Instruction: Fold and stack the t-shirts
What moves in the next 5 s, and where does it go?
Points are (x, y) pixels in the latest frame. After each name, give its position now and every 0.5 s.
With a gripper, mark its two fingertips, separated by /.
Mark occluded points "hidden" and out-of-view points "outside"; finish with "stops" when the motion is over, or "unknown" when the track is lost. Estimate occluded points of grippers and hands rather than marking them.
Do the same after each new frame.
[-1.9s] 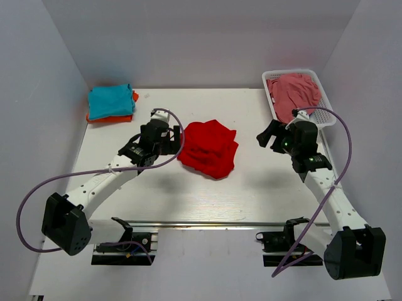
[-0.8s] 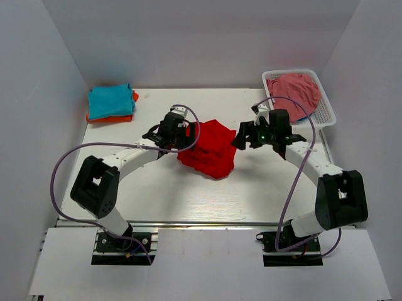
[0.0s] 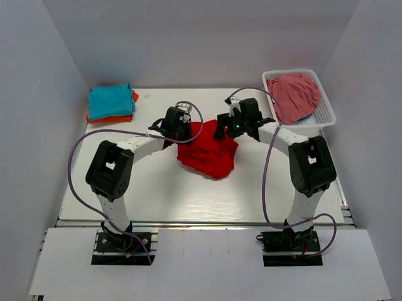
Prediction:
red t-shirt: (209, 148) (209, 148) (207, 133) (204, 110) (222, 131) (213, 152) (208, 157) (208, 157) (208, 157) (208, 157) (210, 149)
robot's left gripper: (193, 140)/(193, 140) (190, 133)/(190, 133) (185, 109)/(185, 109) (173, 65)/(173, 65) (152, 60)/(152, 60) (178, 95)/(178, 95) (161, 111)/(179, 113) (181, 139)/(199, 145) (203, 190)/(215, 203) (202, 202)/(202, 202) (201, 182)/(201, 182)
robot's right gripper: (213, 136)/(225, 133) (212, 130)/(212, 130) (229, 94)/(229, 94) (251, 56)/(251, 56) (281, 46)/(281, 46) (242, 81)/(242, 81) (231, 104)/(249, 101) (248, 134)/(267, 138) (258, 167)/(277, 174) (254, 177)/(269, 183) (259, 171)/(259, 171)

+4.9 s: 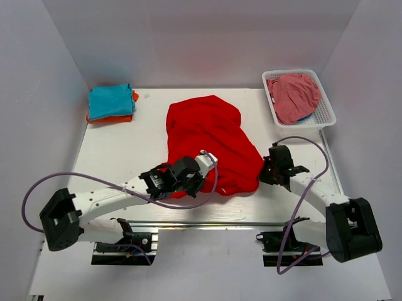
red t-shirt: (209, 152) (217, 136) (230, 128) (238, 133) (239, 146) (238, 154) (225, 148) (218, 145) (217, 146) (217, 146) (210, 147)
robot's left gripper: (203, 186)/(203, 186) (193, 144)/(193, 144) (178, 106)/(178, 106) (136, 92)/(136, 92) (157, 83)/(157, 83) (186, 96)/(186, 96) (164, 99)/(164, 99) (149, 96)/(164, 99) (151, 99)/(169, 102) (165, 107)/(182, 111) (147, 135)/(165, 133)
robot's right gripper: (258, 177)/(258, 177) (272, 119)/(272, 119) (300, 72)/(300, 72) (342, 66)/(342, 66) (339, 66)/(339, 66) (273, 76)/(273, 76) (241, 81)/(241, 81) (218, 88)/(226, 84) (219, 84)/(235, 80) (234, 145)/(250, 146) (233, 146)/(250, 148)

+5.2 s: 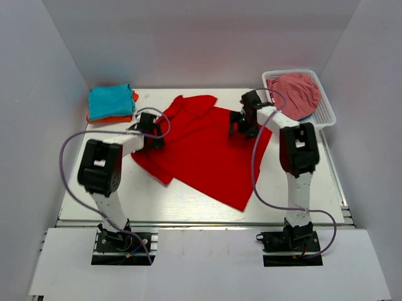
red t-shirt: (205, 148) (203, 143) (202, 141) (202, 141) (202, 141) (202, 143) (202, 154) (202, 160) (202, 164) (201, 158) (199, 131)
robot's left gripper: (142, 150)/(159, 145) (141, 159)/(160, 155) (163, 164)/(181, 165) (177, 183)/(193, 189) (179, 185)/(190, 189) (181, 195)/(181, 195) (169, 224)/(169, 224) (171, 201)/(188, 209) (166, 165)/(186, 167) (162, 146)/(179, 144) (167, 115)/(182, 115)
robot's right gripper: (230, 137)/(246, 138) (223, 115)/(238, 113) (244, 130)/(262, 131) (254, 165)/(272, 171) (254, 167)/(264, 171) (259, 170)/(259, 170) (267, 164)/(267, 164) (262, 163)/(279, 169) (249, 144)/(267, 145) (240, 136)/(257, 138) (237, 114)/(253, 113)

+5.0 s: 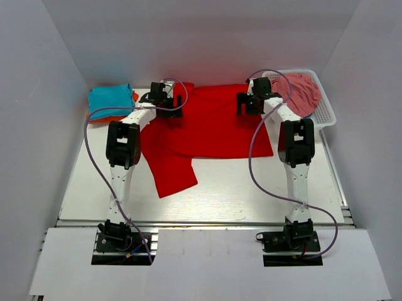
robot's left gripper: (167, 115)/(183, 116) (160, 125)/(178, 125) (159, 198)/(177, 196) (167, 201)/(176, 200) (168, 201)/(168, 201) (159, 207)/(161, 207) (159, 193)/(177, 189) (169, 192)/(171, 191) (159, 197)/(159, 197) (155, 197)/(174, 192) (162, 193)/(177, 189)
robot's right gripper: (237, 114)/(252, 113) (246, 111)/(264, 110) (268, 149)/(281, 154) (269, 155)/(273, 157) (269, 151)/(269, 151) (274, 139)/(274, 139) (259, 149)/(277, 154) (265, 151)/(265, 151) (270, 142)/(270, 142) (268, 145)/(268, 145) (267, 146)/(267, 146)

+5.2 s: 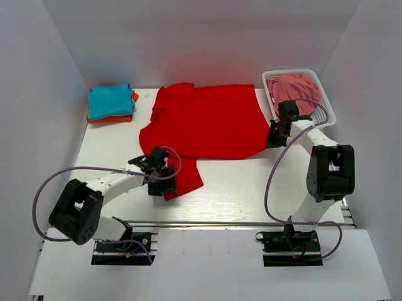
red t-shirt: (200, 130) (200, 130) (199, 137) (199, 139) (199, 137) (199, 137) (199, 137) (201, 136) (206, 136) (210, 137) (210, 131)
robot's left gripper: (162, 195)/(177, 193) (172, 194)/(172, 194) (161, 204)/(161, 204) (168, 196)/(168, 196) (168, 196)/(168, 196) (168, 196)/(168, 196) (169, 195)/(169, 195) (167, 189)/(167, 189) (162, 185)/(162, 185) (167, 162)/(167, 162) (161, 131)/(161, 131)
robot's right gripper: (267, 146)/(267, 146) (268, 147)/(268, 147) (270, 144)/(270, 144) (270, 150)/(270, 150) (254, 134)/(266, 138) (255, 129)/(265, 132) (257, 135)/(263, 137) (266, 141)/(266, 141) (277, 165)/(277, 165) (275, 149)/(275, 149) (272, 136)/(272, 136)

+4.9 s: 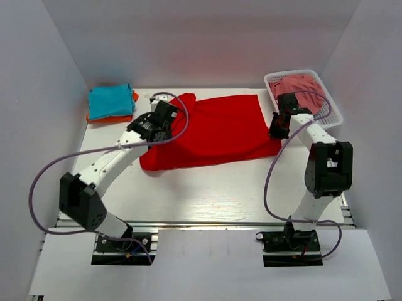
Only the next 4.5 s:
red t-shirt: (210, 132) (209, 128) (209, 127) (209, 127) (209, 127) (209, 127) (207, 134) (204, 151) (203, 157) (203, 157)
robot's left gripper: (163, 136)/(163, 136) (160, 115)/(160, 115) (163, 109)/(163, 109) (149, 112)/(168, 112) (137, 155)/(156, 149) (145, 155)/(151, 151) (143, 163)/(143, 163) (120, 190)/(138, 180) (140, 143)/(160, 139) (151, 165)/(170, 165)
robot's right gripper: (272, 138)/(272, 138) (270, 127)/(270, 127) (264, 121)/(264, 121) (247, 121)/(263, 120) (246, 139)/(262, 139) (246, 136)/(262, 137) (248, 143)/(264, 146) (245, 170)/(261, 172) (242, 148)/(259, 148) (242, 152)/(258, 152)

